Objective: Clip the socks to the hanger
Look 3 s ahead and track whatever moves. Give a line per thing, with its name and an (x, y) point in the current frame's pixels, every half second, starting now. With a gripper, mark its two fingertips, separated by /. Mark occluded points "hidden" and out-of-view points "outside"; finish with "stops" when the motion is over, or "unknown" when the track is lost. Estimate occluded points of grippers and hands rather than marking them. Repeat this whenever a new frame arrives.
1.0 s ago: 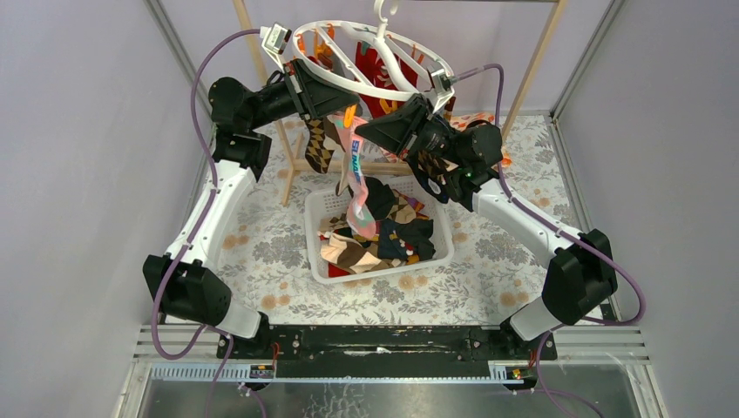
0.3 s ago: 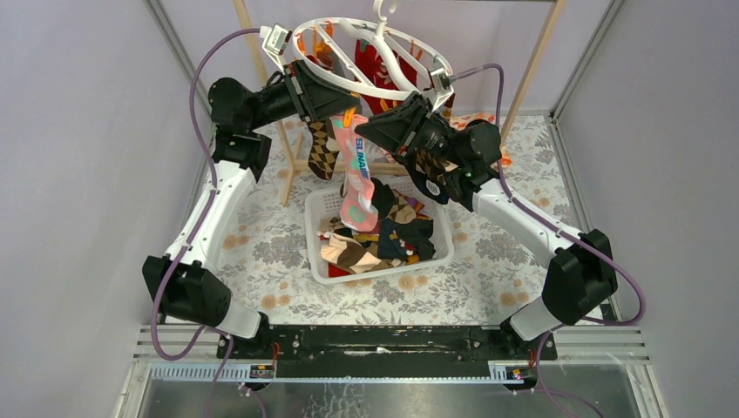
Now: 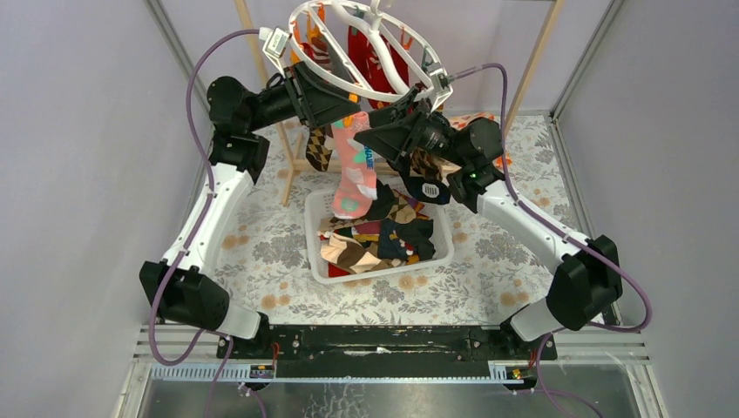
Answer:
robot's left gripper: (358, 97)/(360, 104) (324, 130)/(336, 141) (289, 156)/(315, 168) (263, 205)/(292, 209) (270, 207)/(297, 209) (269, 195)/(298, 197) (268, 195)/(297, 197)
robot's right gripper: (355, 134)/(358, 118) (371, 147)/(388, 132) (413, 166)/(444, 157) (489, 209)/(523, 220) (516, 215)/(546, 233) (485, 212)/(517, 218) (485, 202)/(517, 207)

